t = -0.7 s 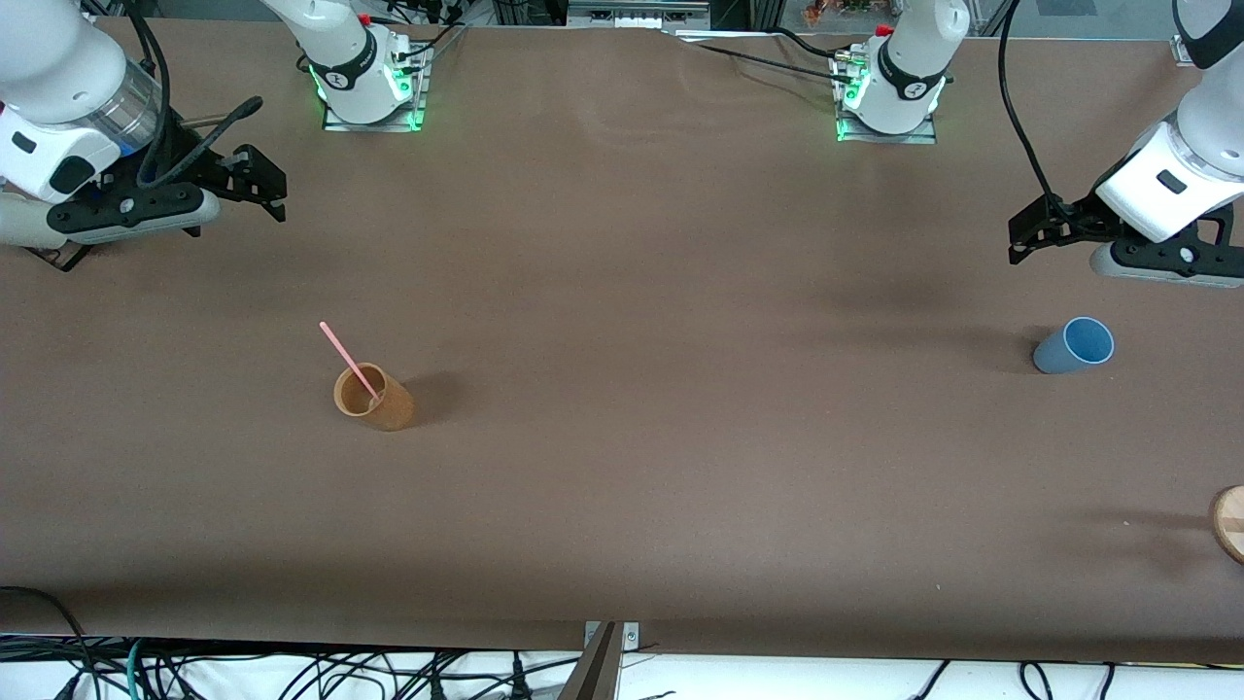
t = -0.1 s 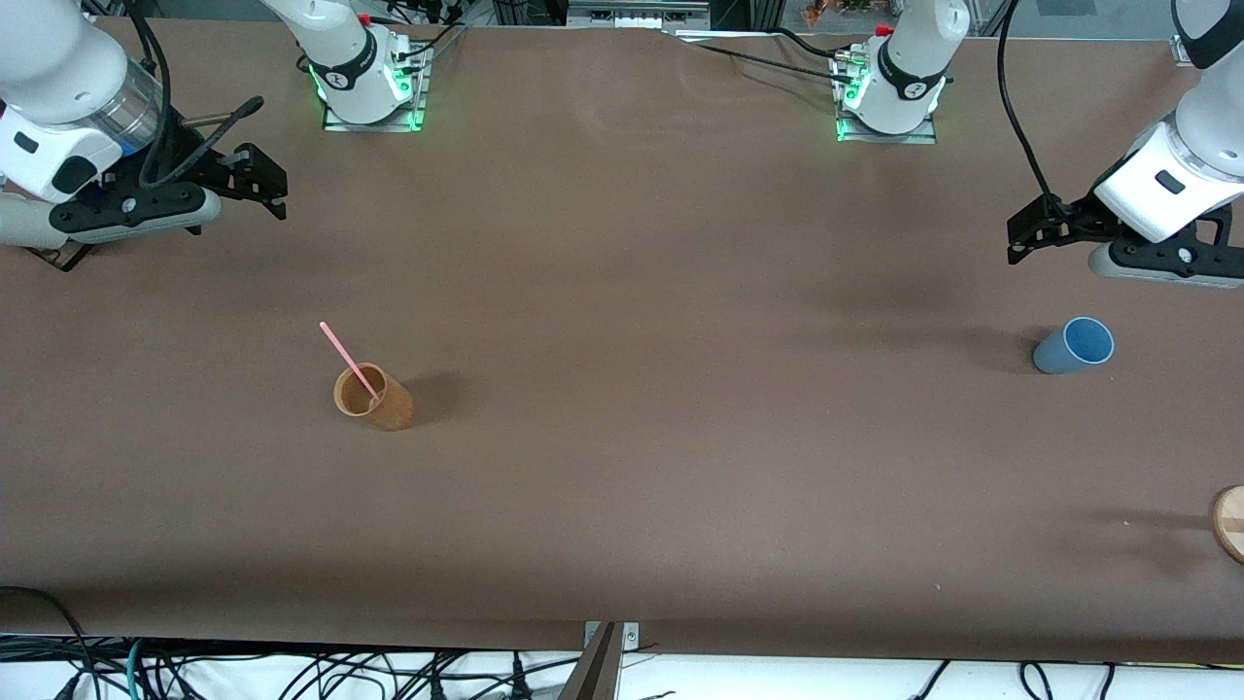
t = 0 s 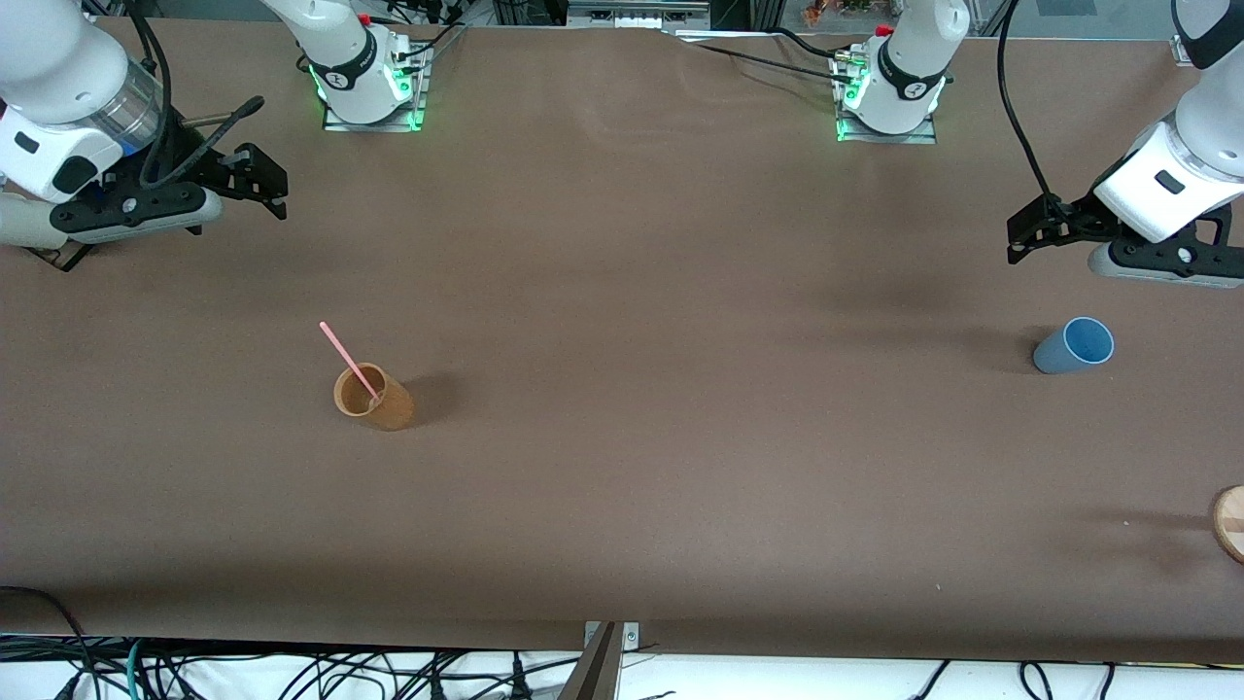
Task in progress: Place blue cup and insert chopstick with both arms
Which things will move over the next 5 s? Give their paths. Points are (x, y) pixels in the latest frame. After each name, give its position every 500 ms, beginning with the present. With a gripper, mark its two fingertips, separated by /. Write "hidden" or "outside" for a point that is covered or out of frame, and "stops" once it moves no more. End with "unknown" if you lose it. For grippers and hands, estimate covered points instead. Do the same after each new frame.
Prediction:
blue cup: (1073, 346) (1073, 346) (1073, 346) (1073, 346) (1073, 346) (1071, 346) (1066, 349) (1015, 351) (850, 335) (700, 316) (661, 321)
pink chopstick: (352, 366) (352, 366) (355, 368) (361, 370) (355, 352) (331, 307) (352, 266) (407, 242) (424, 244) stops
robot's left gripper: (1012, 257)/(1089, 265) (1012, 264)/(1087, 271) (1128, 299)/(1197, 299) (1125, 342)/(1185, 347) (1075, 345)/(1125, 350) (1081, 339)/(1113, 344) (1093, 350)/(1096, 351) (1058, 359)/(1061, 360) (867, 335)/(870, 336) (701, 316)/(704, 316) (673, 325)/(688, 329)
robot's right gripper: (202, 228)/(279, 214) (245, 265)/(314, 250) (312, 346)/(366, 327) (339, 344)/(361, 334) (346, 343)/(349, 342) (303, 285)/(306, 284) (292, 198)/(296, 197) (390, 172)/(394, 171) (399, 177)/(403, 176) stops

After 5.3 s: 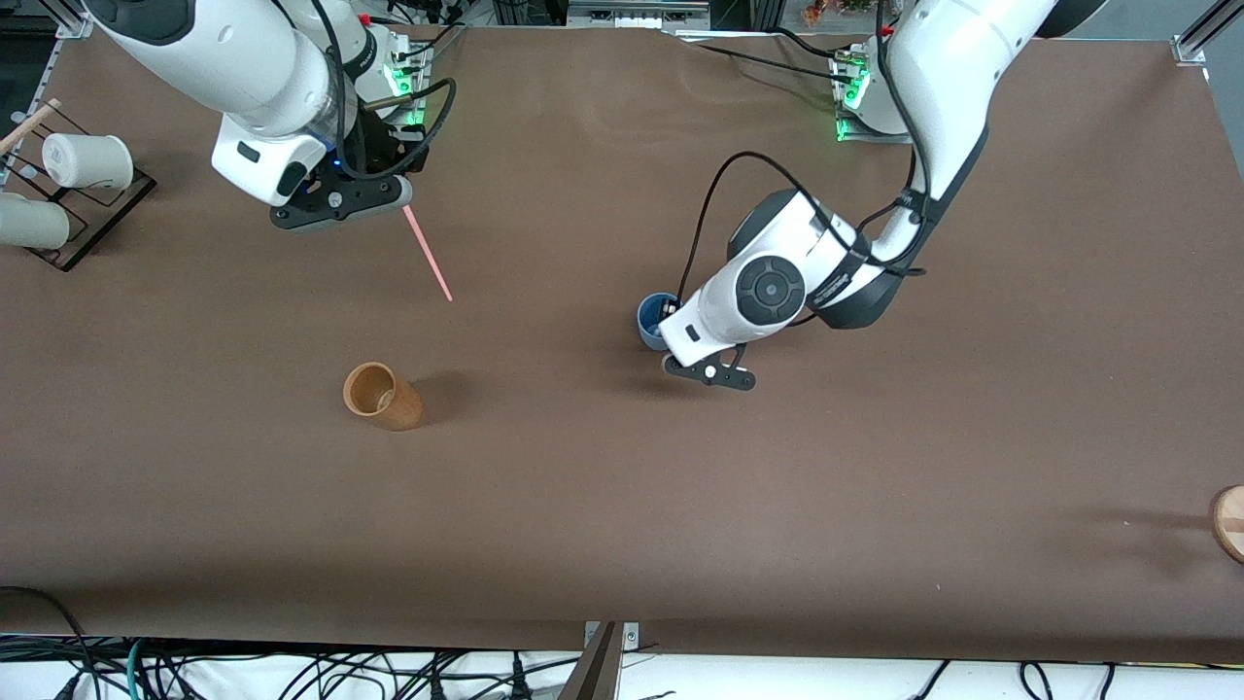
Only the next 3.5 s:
pink chopstick: (426, 249) (515, 260) (616, 255) (655, 261) (657, 270) (657, 289) (671, 296) (686, 303)
robot's left gripper: (672, 321)/(709, 330) (778, 328)/(843, 333) (974, 337)/(1049, 342) (986, 271)/(1064, 274) (986, 252)/(1063, 256) (985, 248)/(1062, 251) stops
robot's right gripper: (401, 182)/(404, 181) (497, 193)/(500, 193) (617, 191)/(620, 191) (656, 198)/(659, 198) (659, 206)/(662, 207) (655, 228)/(660, 228) (588, 257)/(634, 263) (359, 274)/(428, 267)

